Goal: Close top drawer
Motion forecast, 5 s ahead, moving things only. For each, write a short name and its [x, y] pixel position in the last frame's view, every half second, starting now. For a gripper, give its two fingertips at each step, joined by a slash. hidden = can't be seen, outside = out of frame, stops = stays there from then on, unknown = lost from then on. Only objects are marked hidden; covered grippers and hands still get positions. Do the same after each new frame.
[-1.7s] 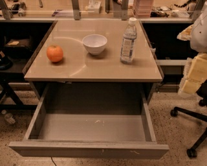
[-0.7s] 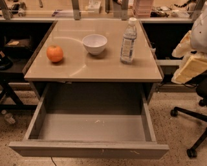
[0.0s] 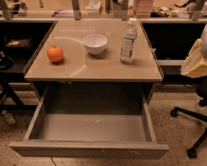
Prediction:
robot gripper: [182, 67]/[182, 73] [189, 101]/[189, 107] [187, 122]/[188, 128] [181, 140]/[182, 147] [169, 157]/[171, 161] [155, 165]/[156, 165] [139, 165]/[140, 165] [126, 165]/[127, 165] [121, 165]/[122, 165] [120, 165]/[121, 165] [120, 162]/[121, 165]

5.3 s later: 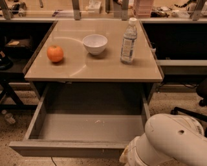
gray top drawer: [91, 121] [92, 116] [92, 114] [92, 114] [92, 114] [92, 114] [92, 114] [92, 114] [92, 113] [92, 109] [93, 104]
robot gripper: [121, 160]/[121, 165] [123, 145]/[122, 165] [123, 145]/[122, 165] [121, 156]/[121, 165] [119, 161]/[120, 165] [119, 152]/[120, 157] [119, 143]/[119, 149] [120, 142]/[120, 148] [120, 141]/[119, 154] [123, 131]/[120, 163] [125, 124]/[119, 165]

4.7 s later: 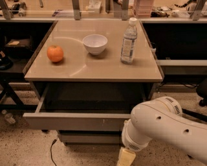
gray top drawer: [93, 105] [93, 104] [93, 103] [93, 103] [93, 103] [93, 102] [93, 101] [93, 101] [94, 99] [94, 95] [94, 94]
robot gripper: [126, 122]/[120, 165] [125, 125]/[119, 165] [122, 134]/[119, 157] [120, 135]/[119, 146] [120, 130]/[119, 135] [120, 122]/[119, 128] [120, 121]/[120, 127] [120, 121]/[120, 127] [121, 115]/[119, 133] [123, 107]/[117, 142] [122, 109]/[118, 140]

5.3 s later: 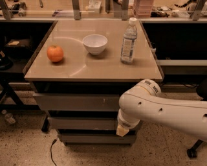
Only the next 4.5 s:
robot gripper: [121, 114]/[119, 135] [120, 121]/[120, 127] [121, 115]/[121, 120] [122, 109]/[121, 114] [121, 106]/[121, 111] [121, 104]/[120, 112] [122, 102]/[120, 118] [130, 101]/[123, 132] [148, 119]/[138, 147] [167, 137]/[153, 161]

